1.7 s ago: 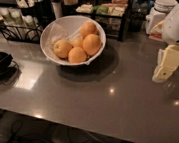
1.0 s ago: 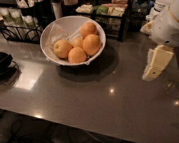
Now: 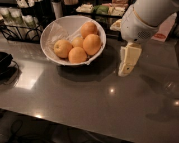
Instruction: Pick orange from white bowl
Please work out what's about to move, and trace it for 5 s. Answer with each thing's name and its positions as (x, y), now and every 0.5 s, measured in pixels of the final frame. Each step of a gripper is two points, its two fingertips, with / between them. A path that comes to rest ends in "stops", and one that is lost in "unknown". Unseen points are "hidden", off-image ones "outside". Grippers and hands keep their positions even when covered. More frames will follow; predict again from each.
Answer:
robot gripper: (122, 75)/(111, 28) (113, 72)/(100, 26) (99, 68)/(86, 24) (86, 64)/(75, 22) (80, 62)/(71, 21) (75, 61)/(67, 20) (69, 60)/(64, 20) (64, 60)/(62, 20) (59, 57)/(59, 18) (56, 54)/(56, 19) (55, 52)/(55, 22)

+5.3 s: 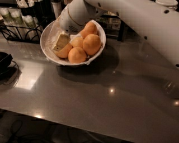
robot gripper: (54, 50)/(55, 24) (55, 52)/(56, 23) (56, 54)/(57, 22) (57, 54)/(59, 26) (57, 53)/(58, 27) (56, 53)/(58, 28) (56, 53)/(58, 28) (57, 53)/(59, 28) (58, 54)/(60, 29) (59, 54)/(61, 30) (60, 56)/(63, 33)

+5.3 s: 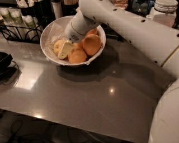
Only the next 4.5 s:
orange: (63, 49) (63, 49) (63, 49) (63, 48) (63, 48) (63, 48) (63, 47) (63, 44) (68, 38) (72, 32)
robot gripper: (60, 58)/(63, 35) (60, 59)/(63, 36) (60, 59)/(63, 37) (60, 59)/(63, 39) (60, 58)/(63, 40) (60, 58)/(63, 40) (60, 57)/(63, 39) (61, 54)/(64, 36) (66, 49)/(69, 28) (70, 43)/(73, 21)

